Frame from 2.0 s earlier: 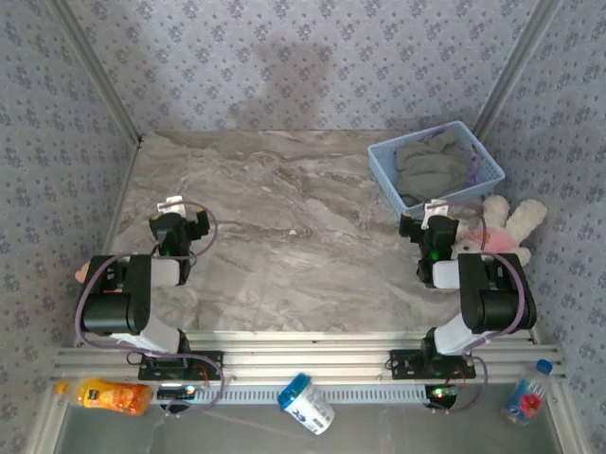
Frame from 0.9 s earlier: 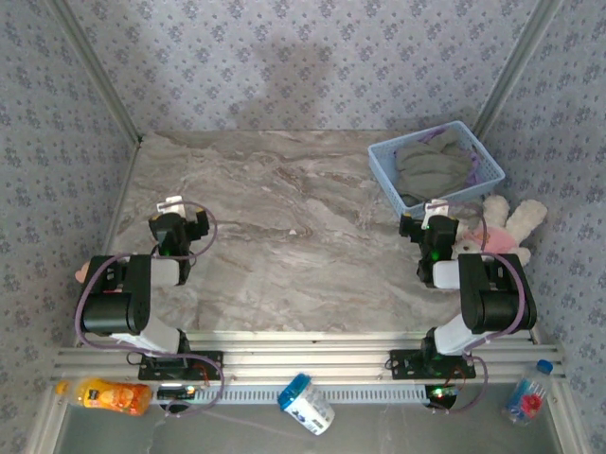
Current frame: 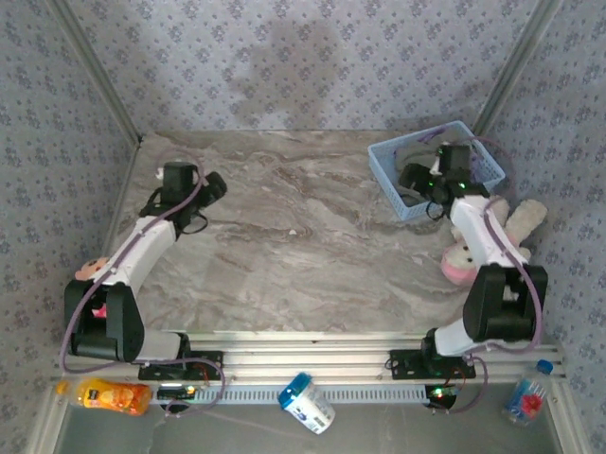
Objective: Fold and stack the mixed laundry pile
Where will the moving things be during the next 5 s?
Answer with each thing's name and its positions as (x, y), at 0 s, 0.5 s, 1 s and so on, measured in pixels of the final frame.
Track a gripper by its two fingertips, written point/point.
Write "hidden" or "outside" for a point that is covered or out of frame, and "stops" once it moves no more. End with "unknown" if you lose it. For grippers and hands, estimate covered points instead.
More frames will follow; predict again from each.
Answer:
grey drawstring shorts: (432, 168) (432, 168) (430, 162) (426, 147) (421, 145) (419, 145) (418, 140) (419, 133) (415, 132) (328, 133) (320, 219)
light blue plastic basket: (436, 169) (436, 169) (434, 164) (430, 151) (428, 149) stops
purple garment: (441, 163) (441, 163) (439, 158) (435, 146) (432, 144) stops
robot's left gripper: (189, 202)/(216, 183) (236, 208)/(263, 194) (242, 205)/(270, 191) (241, 208)/(269, 194) (241, 208)/(269, 195) (240, 209)/(269, 196) (239, 211)/(268, 198) (245, 210)/(273, 196) (247, 207)/(274, 192) (223, 188)/(248, 169) (208, 217)/(234, 196)
robot's right gripper: (407, 176)/(432, 187) (390, 201)/(413, 196) (392, 198)/(397, 197) (381, 168)/(383, 167) (370, 141)/(400, 142) (411, 139)/(434, 155) (417, 148)/(418, 149) (436, 96)/(437, 96) (422, 105)/(423, 106) (356, 110)/(357, 110) (330, 190)/(347, 198)

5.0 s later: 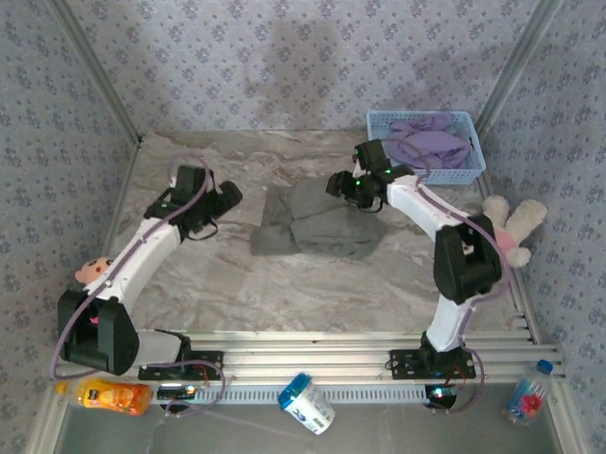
grey drawstring shorts: (320, 219) (320, 219) (320, 219) (322, 216) (326, 205) (321, 209) (315, 216) (314, 216) (316, 210) (318, 187) (311, 207)
robot's left gripper: (207, 215)/(233, 195) (238, 246)/(260, 230) (246, 251)/(263, 241) (252, 242)/(252, 242) (237, 172)/(238, 171) (229, 205)/(229, 205) (225, 223)/(225, 222) (226, 232)/(226, 232) (229, 222)/(229, 222) (217, 121)/(218, 120) (220, 206)/(222, 205)
robot's right gripper: (330, 189)/(347, 197) (349, 221)/(367, 225) (373, 242)/(391, 248) (379, 236)/(379, 236) (387, 176)/(387, 176) (361, 196)/(374, 200) (369, 202)/(389, 210) (366, 202)/(372, 204) (378, 197)/(378, 197) (367, 102)/(367, 102) (380, 192)/(380, 193)

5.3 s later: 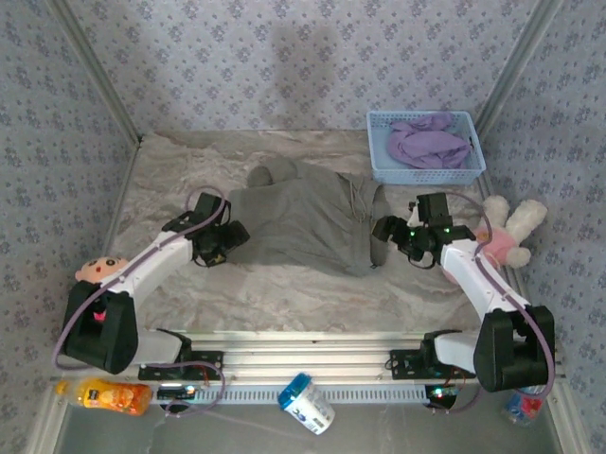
grey drawstring shorts: (306, 219) (306, 219) (304, 217) (298, 163) (292, 132) (292, 219) (292, 222) (292, 234) (293, 236) stops
robot's left gripper: (220, 254)/(242, 238) (216, 255)/(236, 238) (226, 251)/(226, 251) (199, 122)/(199, 122) (190, 141)/(190, 141) (203, 242)/(223, 227) (235, 233)/(239, 231) (224, 272)/(229, 270) (213, 187)/(232, 177) (228, 184)/(246, 177) (227, 191)/(227, 191)
robot's right gripper: (376, 232)/(397, 246) (358, 247)/(384, 261) (362, 251)/(362, 251) (353, 99)/(353, 99) (359, 116)/(359, 116) (378, 210)/(388, 215) (352, 229)/(361, 233) (365, 259)/(375, 263) (352, 183)/(366, 189) (342, 184)/(355, 188) (346, 188)/(357, 193)

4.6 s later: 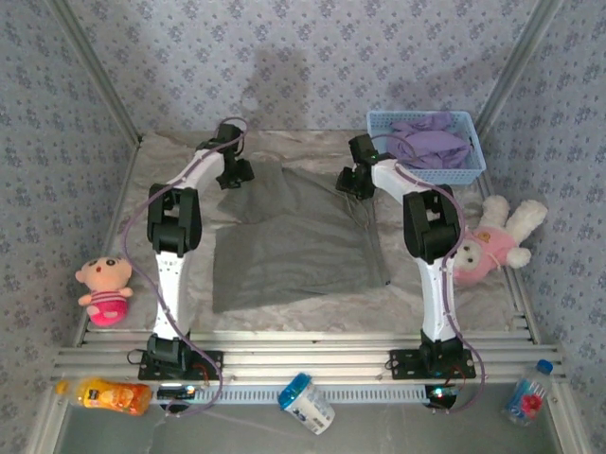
grey drawstring shorts: (293, 236) (294, 240) (294, 240) (291, 236) (286, 230) (284, 228) (284, 228) (284, 228) (284, 227) (283, 226) (285, 215)
robot's left gripper: (231, 183)/(246, 178) (223, 196)/(223, 196) (224, 187)/(236, 182) (233, 196)/(245, 190) (219, 182)/(241, 170) (216, 180)/(245, 166) (221, 263)/(251, 247) (214, 277)/(243, 260) (213, 307)/(233, 296) (226, 293)/(226, 293) (218, 275)/(218, 275)
robot's right gripper: (342, 187)/(355, 192) (346, 187)/(357, 192) (345, 180)/(356, 185) (339, 191)/(353, 196) (326, 167)/(344, 174) (343, 183)/(364, 189) (359, 253)/(384, 261) (362, 249)/(371, 254) (364, 252)/(365, 252) (364, 254)/(364, 255) (368, 257)/(368, 257)

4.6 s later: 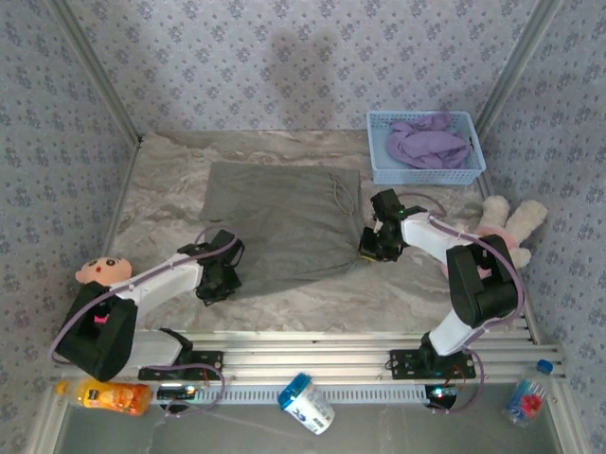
grey drawstring shorts: (283, 226) (285, 212) (287, 199) (289, 185) (289, 187) (292, 194) (300, 228) (302, 236) stops
robot's left gripper: (225, 293)/(226, 293) (217, 256)/(217, 256) (213, 174)/(214, 174) (205, 154)/(232, 138) (232, 203)/(252, 194) (221, 215)/(240, 205) (221, 258)/(247, 248) (228, 236)/(229, 235) (235, 254)/(235, 254) (234, 255)/(235, 255) (222, 244)/(246, 236)
robot's right gripper: (365, 255)/(365, 255) (365, 245)/(365, 245) (356, 173)/(357, 173) (347, 134)/(359, 148) (325, 167)/(339, 176) (337, 188)/(352, 195) (347, 228)/(364, 234) (311, 198)/(327, 198) (268, 227)/(274, 226) (300, 182)/(307, 184) (320, 200)/(331, 202)

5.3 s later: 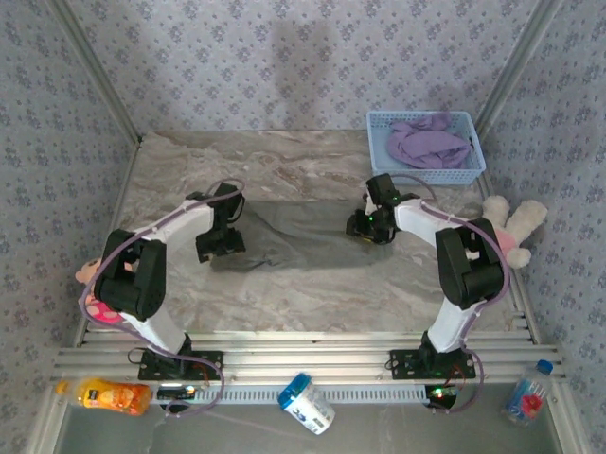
robot's left gripper: (211, 259)/(235, 253) (218, 262)/(229, 258) (215, 261)/(215, 260) (203, 252)/(223, 247) (228, 217)/(237, 214) (229, 229)/(235, 226) (224, 224)/(244, 218) (248, 216)/(270, 210) (247, 226)/(269, 220) (239, 238)/(261, 233) (230, 245)/(250, 241)
robot's right gripper: (350, 232)/(361, 235) (356, 233)/(367, 237) (362, 232)/(370, 235) (358, 227)/(369, 232) (357, 199)/(365, 203) (368, 207)/(374, 212) (365, 196)/(383, 208) (387, 231)/(409, 249) (388, 237)/(397, 258) (390, 235)/(396, 247) (396, 220)/(397, 221)

